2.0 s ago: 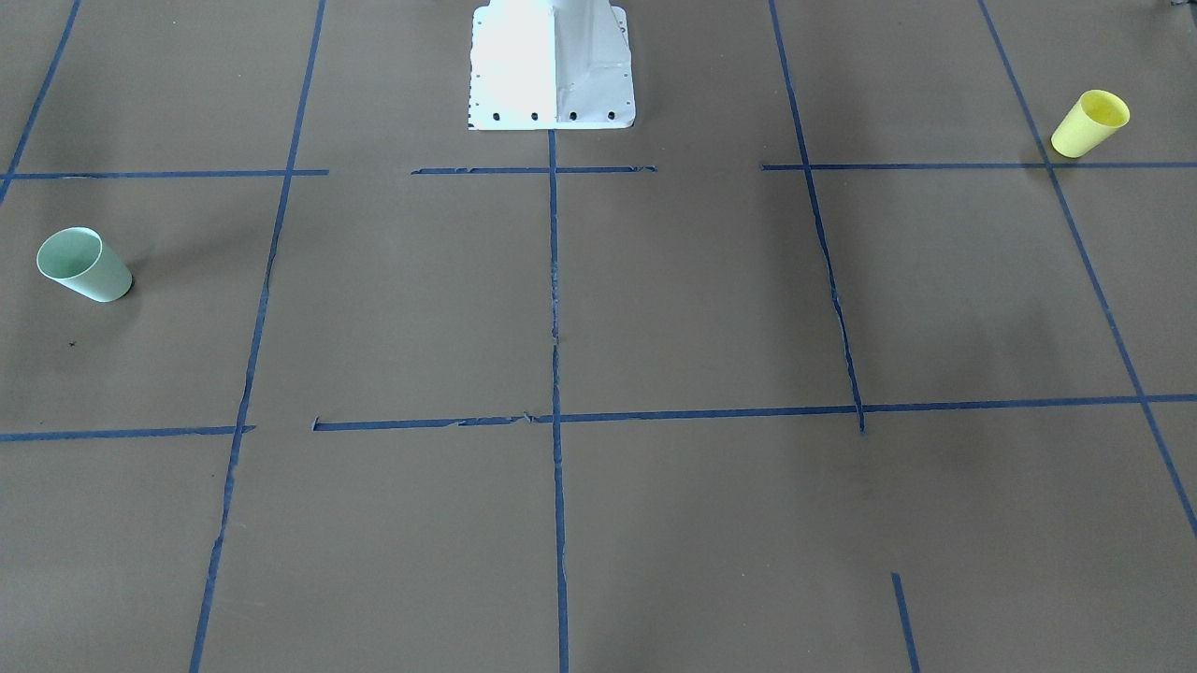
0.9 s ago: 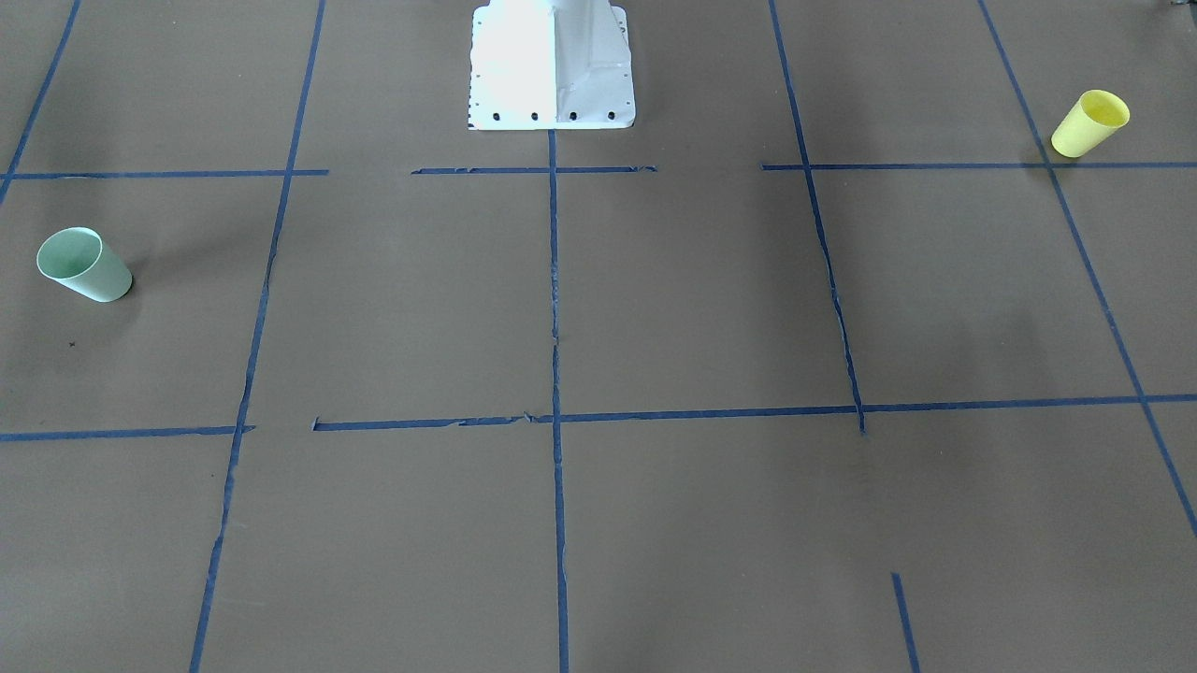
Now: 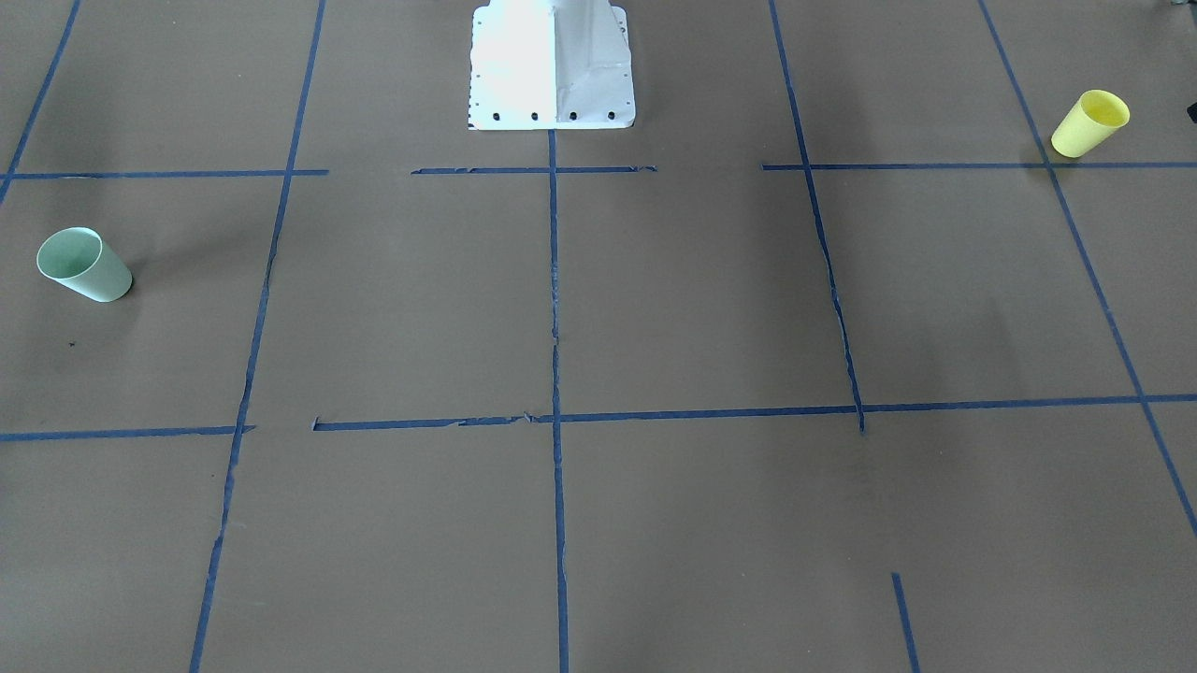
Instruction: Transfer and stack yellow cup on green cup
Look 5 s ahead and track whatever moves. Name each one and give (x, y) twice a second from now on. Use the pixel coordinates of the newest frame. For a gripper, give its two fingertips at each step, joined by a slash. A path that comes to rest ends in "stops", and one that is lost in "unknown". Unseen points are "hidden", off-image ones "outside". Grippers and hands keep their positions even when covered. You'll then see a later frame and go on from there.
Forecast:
robot's left gripper: outside/(1187, 123) (1163, 163)/(1115, 189) (1127, 180)/(1090, 222) (1128, 167)/(1106, 218) (1138, 143)/(1131, 201) (1113, 115)/(1123, 171) (1090, 110)/(1113, 161) (1081, 109)/(1104, 159) (1064, 112)/(1091, 160) (1067, 115)/(1099, 159) (1065, 110)/(1098, 152)

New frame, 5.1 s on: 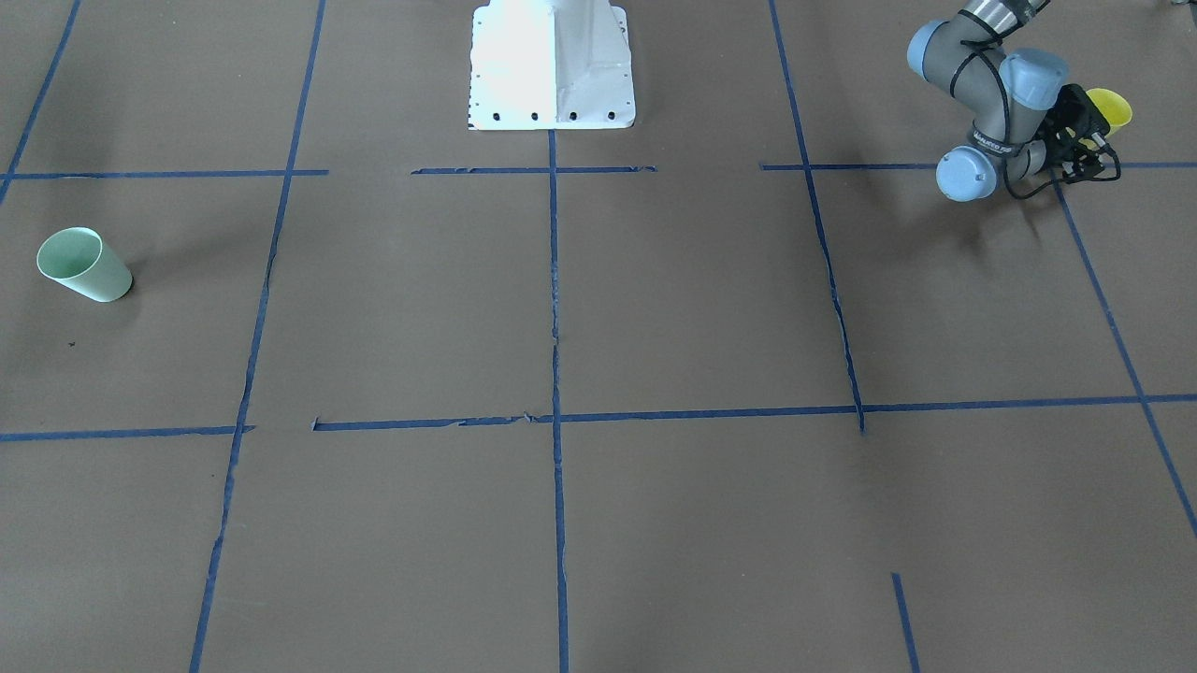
yellow cup: (1092, 122) (1093, 120) (1094, 118) (1106, 111) (1129, 117) (1159, 130) (1172, 181) (1162, 260) (1092, 317) (898, 356) (758, 320)
robot's left gripper: (1063, 109)/(1095, 151) (1055, 105)/(1087, 146) (1064, 107)/(1096, 147) (1082, 109)/(1105, 137) (1105, 94)/(1128, 124) (1152, 127)/(1168, 161) (1184, 201)/(1189, 238) (1174, 284)/(1163, 324) (1082, 365)/(1044, 398) (919, 395)/(863, 412) (746, 364)/(689, 354)

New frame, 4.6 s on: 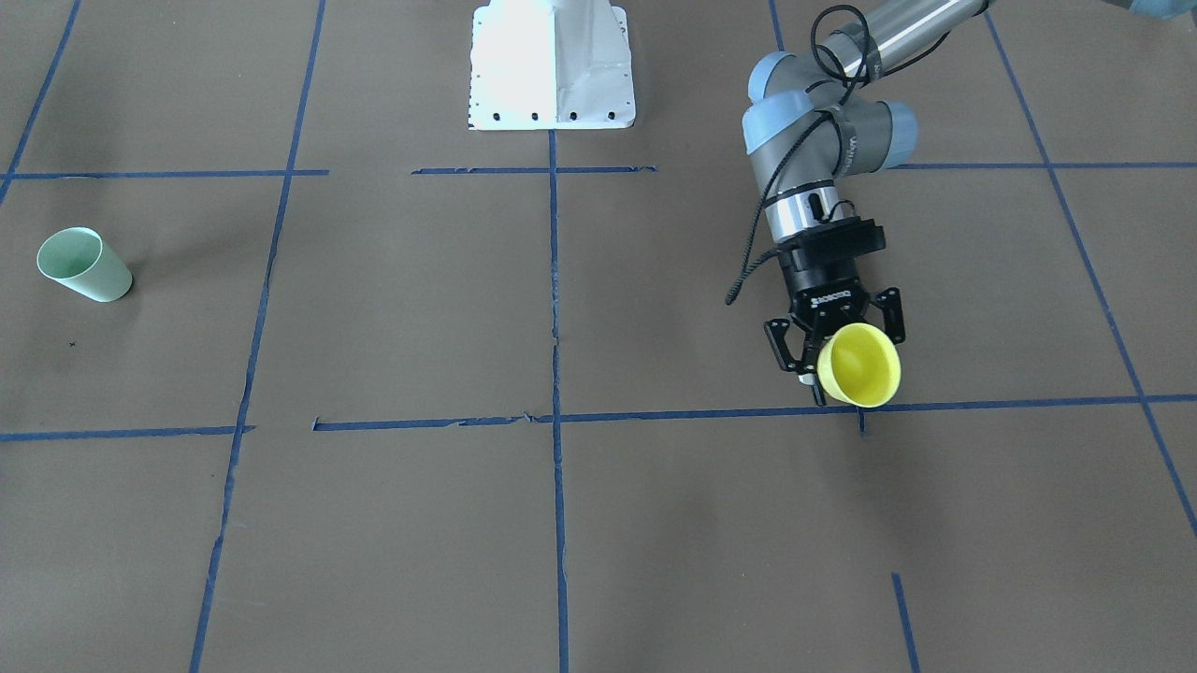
yellow cup: (858, 365) (732, 309) (606, 253) (564, 220) (532, 194) (519, 186) (512, 176) (506, 166) (502, 159) stops
robot's left gripper: (881, 392)/(823, 404) (719, 353)/(664, 338) (610, 297)/(567, 264) (550, 255)/(515, 215) (535, 241)/(504, 201) (523, 234)/(495, 195) (515, 226)/(487, 188) (511, 214)/(483, 177) (504, 204)/(476, 167) stops
robot's right gripper: outside outside outside (164, 225)/(82, 268) (362, 195)/(285, 229) (449, 167)/(374, 196) (473, 153)/(401, 182) (479, 160)/(407, 187) (495, 174)/(422, 198) (500, 165)/(428, 190) (506, 161)/(439, 184)

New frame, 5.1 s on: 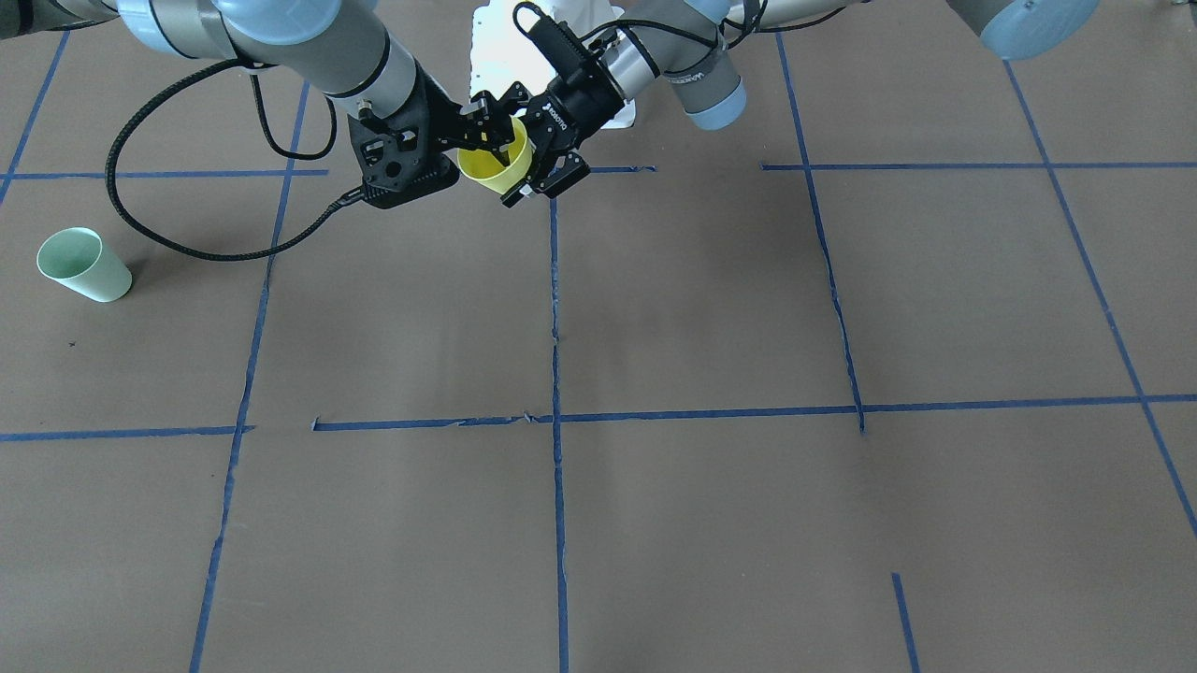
yellow cup: (496, 153) (497, 153) (499, 153) (489, 163) (453, 180) (344, 217) (214, 245) (43, 237) (32, 237) stops
robot's left gripper: (500, 201)/(472, 164) (500, 201)/(472, 164) (500, 202)/(472, 165) (513, 205)/(472, 155) (512, 204)/(471, 153) (512, 203)/(471, 152) (511, 202)/(470, 152) (535, 232)/(486, 184) (554, 250)/(502, 204) stops
robot's right gripper: (506, 161)/(441, 184) (494, 169)/(462, 181) (479, 175)/(476, 176) (472, 170)/(469, 171) (443, 196)/(440, 197) (290, 243)/(287, 243) (81, 241)/(78, 240) outside outside outside outside

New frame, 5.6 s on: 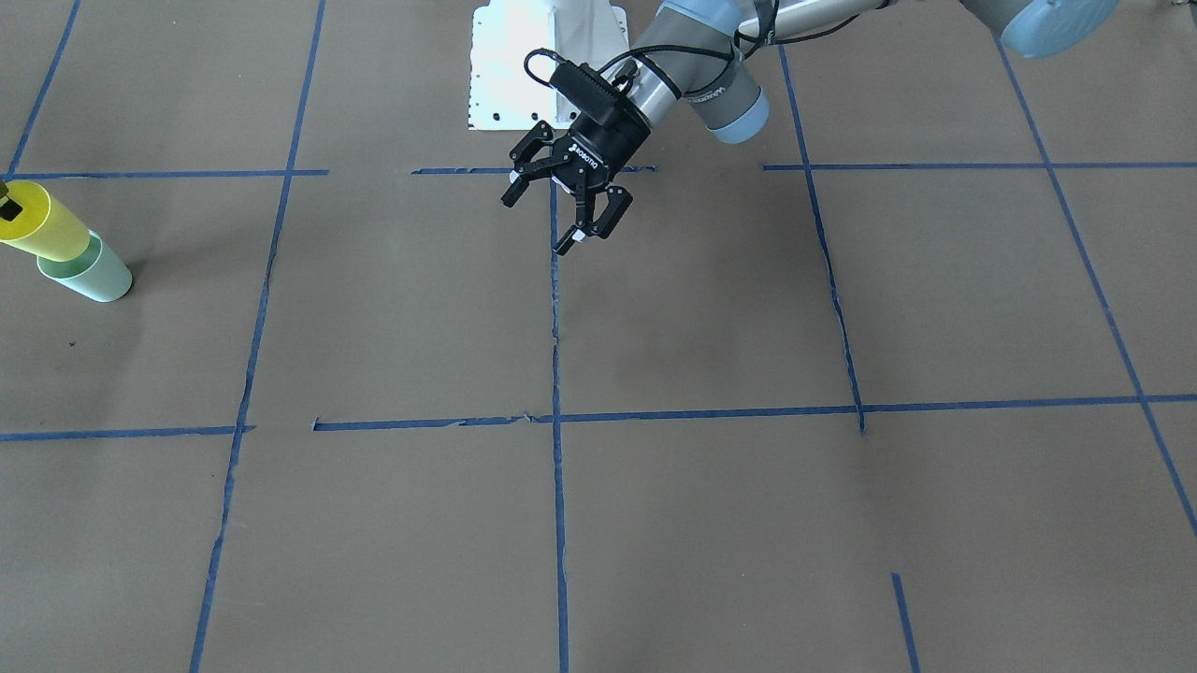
yellow cup: (41, 222) (51, 238) (65, 250) stops
robot's left gripper: (556, 252)/(505, 206) (554, 250)/(504, 204) (556, 251)/(505, 206) (606, 301)/(551, 262) (725, 381)/(660, 348) (866, 398)/(793, 383) (1045, 377)/(958, 366) outside/(1156, 307) outside outside outside

